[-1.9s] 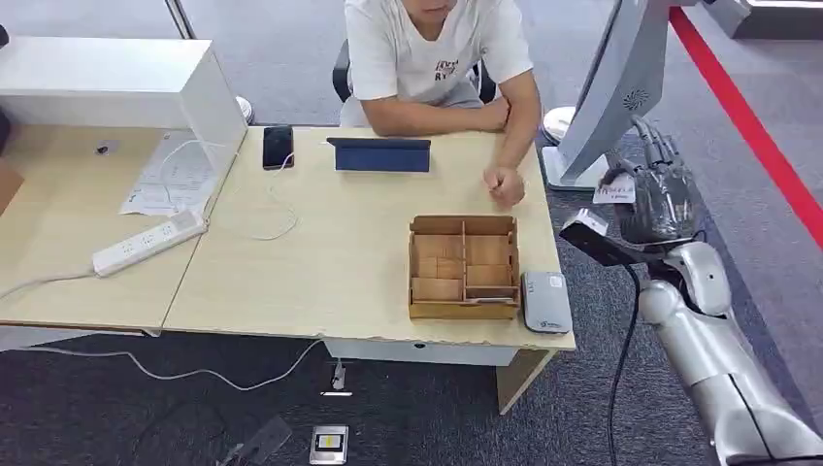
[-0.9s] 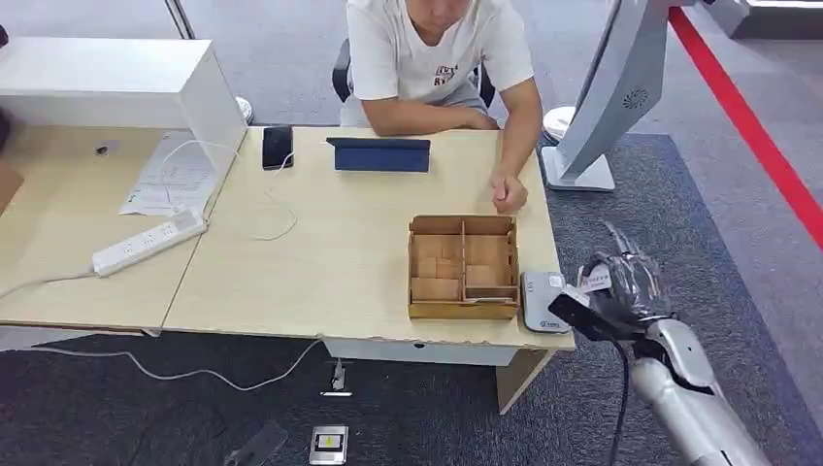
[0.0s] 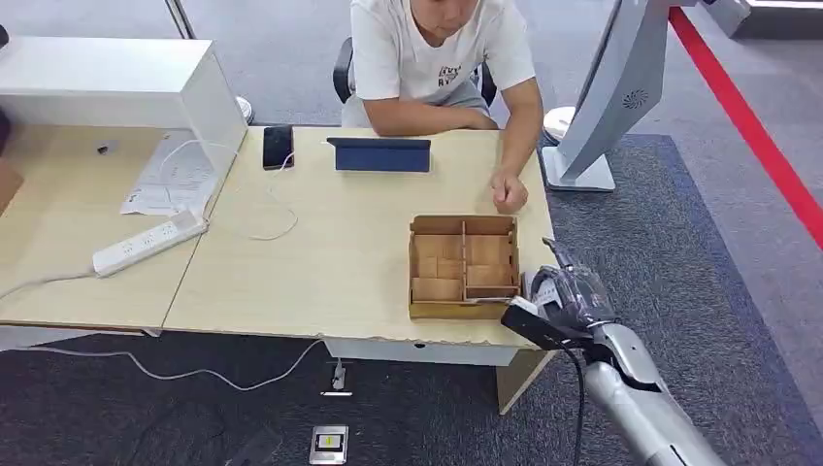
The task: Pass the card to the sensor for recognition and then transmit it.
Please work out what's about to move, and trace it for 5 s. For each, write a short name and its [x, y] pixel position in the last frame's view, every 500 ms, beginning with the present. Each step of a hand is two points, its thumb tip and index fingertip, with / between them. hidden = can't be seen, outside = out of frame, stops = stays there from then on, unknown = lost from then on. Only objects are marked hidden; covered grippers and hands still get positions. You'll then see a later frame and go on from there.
white printed card: [547, 293] [561, 296] [557, 298] [554, 299] [553, 280] [555, 230] [558, 180] [541, 165] [504, 192] stops
robot hand: [534, 288]/[545, 283] [549, 292]/[561, 286] [545, 293]/[557, 287] [541, 294]/[553, 288] [540, 275]/[551, 268] [544, 225]/[554, 216] [547, 175]/[557, 165] [548, 155]/[559, 130] [543, 182]/[558, 124] [534, 215]/[550, 136] [524, 268]/[548, 191]
human hand on the right: [496, 193]/[498, 205] [496, 194]/[498, 206] [496, 194]/[498, 206] [496, 194]/[498, 206] [502, 187]/[505, 196] [515, 170]/[522, 172] [528, 152]/[539, 147] [525, 154]/[537, 149] [500, 181]/[515, 188] [495, 192]/[523, 212] [499, 190]/[521, 209]

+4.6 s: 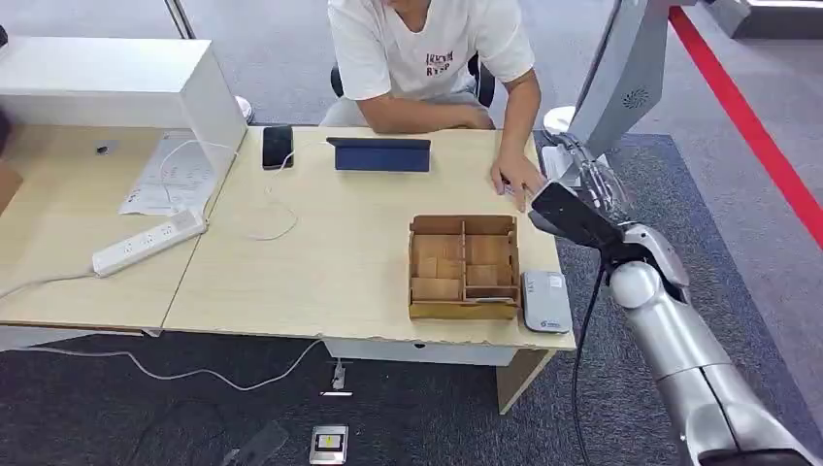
robot hand: [532, 216]/[549, 136] [522, 281]/[548, 205] [511, 304]/[532, 222] [495, 324]/[513, 237] [490, 321]/[506, 250] [488, 318]/[504, 253] [489, 318]/[505, 251] [492, 318]/[508, 247] [487, 318]/[502, 251] [483, 318]/[497, 253] [481, 318]/[495, 255]
human hand on the left: [485, 116]/[492, 127] [487, 116]/[494, 129] [475, 117]/[482, 128] [464, 117]/[472, 127] [459, 118]/[465, 128] stops
human hand on the right: [499, 192]/[522, 210] [499, 189]/[521, 209] [515, 193]/[531, 211] [526, 196]/[535, 210] [525, 200]/[529, 212] [524, 203]/[527, 213] stops

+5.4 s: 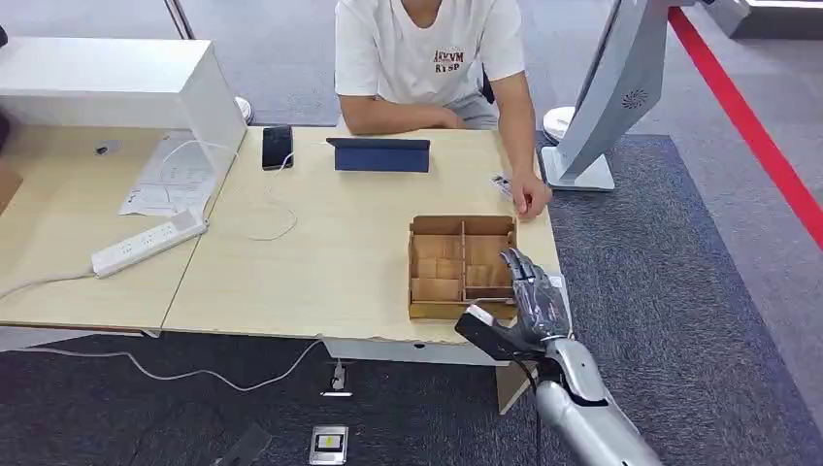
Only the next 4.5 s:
yellow patterned card: [490, 301] [488, 299] [484, 293] [493, 266] [510, 223] [513, 184] [513, 157] [508, 180] [505, 179] [502, 178]
robot hand: [486, 317]/[500, 254] [495, 305]/[503, 272] [495, 293]/[498, 279] [502, 261]/[507, 248] [519, 213]/[523, 201] [531, 172]/[526, 157] [534, 145]/[532, 116] [614, 164]/[644, 70] outside outside
human hand on the left: [457, 118]/[463, 129] [457, 118]/[463, 129] [457, 118]/[464, 129] [458, 118]/[465, 129] [458, 119]/[466, 129] [459, 119]/[466, 130] [458, 118]/[466, 128] [447, 115]/[449, 125] [399, 111]/[392, 118] [352, 107]/[338, 112]
human hand on the right: [521, 207]/[529, 215] [520, 208]/[529, 215] [513, 196]/[522, 210] [505, 187]/[525, 205] [503, 186]/[535, 202] [512, 177]/[529, 182] [502, 155]/[518, 160] [507, 153]/[514, 160] [499, 161]/[512, 171] [490, 170]/[512, 183]

